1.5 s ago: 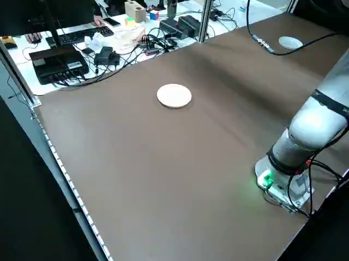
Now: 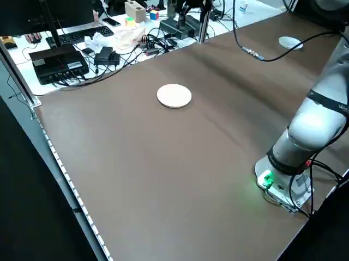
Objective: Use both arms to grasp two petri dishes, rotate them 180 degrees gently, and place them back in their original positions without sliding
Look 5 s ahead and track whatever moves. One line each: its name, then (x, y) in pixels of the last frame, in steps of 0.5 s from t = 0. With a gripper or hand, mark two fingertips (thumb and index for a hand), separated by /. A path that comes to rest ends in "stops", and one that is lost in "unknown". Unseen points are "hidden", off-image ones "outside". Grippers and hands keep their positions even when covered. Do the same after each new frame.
black robot gripper: (180, 27)/(201, 23) (174, 40)/(194, 39) (169, 52)/(186, 55) (166, 63)/(180, 69) (166, 72)/(177, 77) (167, 81)/(173, 85) (168, 85)/(173, 89) (169, 87)/(173, 91) (170, 88)/(172, 90) stops
human hand on the right: (94, 20)/(97, 22) (95, 21)/(100, 23) (96, 23)/(102, 25) stops

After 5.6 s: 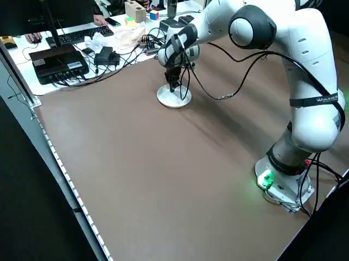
clear petri dish: (174, 94) (172, 90) (170, 87) (171, 85) (172, 82) (173, 81) (173, 87) (174, 93) (174, 97) stops
black robot gripper: (171, 91)/(173, 92) (166, 89)/(168, 88) (162, 87)/(164, 85) (166, 86)/(167, 83) (170, 86)/(170, 81) (173, 87)/(173, 81) (175, 92)/(175, 87) (177, 98)/(178, 93) (178, 102)/(179, 98) (179, 101)/(177, 97) (178, 95)/(171, 93)
human hand on the left: (41, 38)/(38, 40) (41, 38)/(37, 40) (39, 37)/(36, 40) (37, 37)/(34, 39) (35, 36)/(32, 39) (33, 35)/(30, 38) outside outside outside outside outside

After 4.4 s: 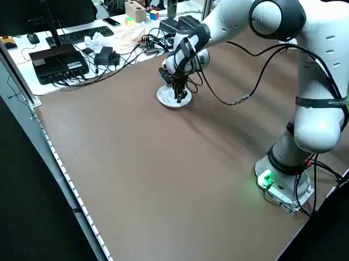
black robot gripper: (179, 103)/(178, 98) (178, 96)/(173, 94) (177, 89)/(167, 90) (177, 82)/(161, 86) (177, 60)/(161, 64) (178, 38)/(161, 42) outside outside outside outside outside
human hand on the right: outside outside outside (108, 31)/(114, 34) (109, 30)/(115, 33) (111, 29)/(116, 32) (114, 28)/(120, 30) (117, 27)/(124, 29) outside outside outside

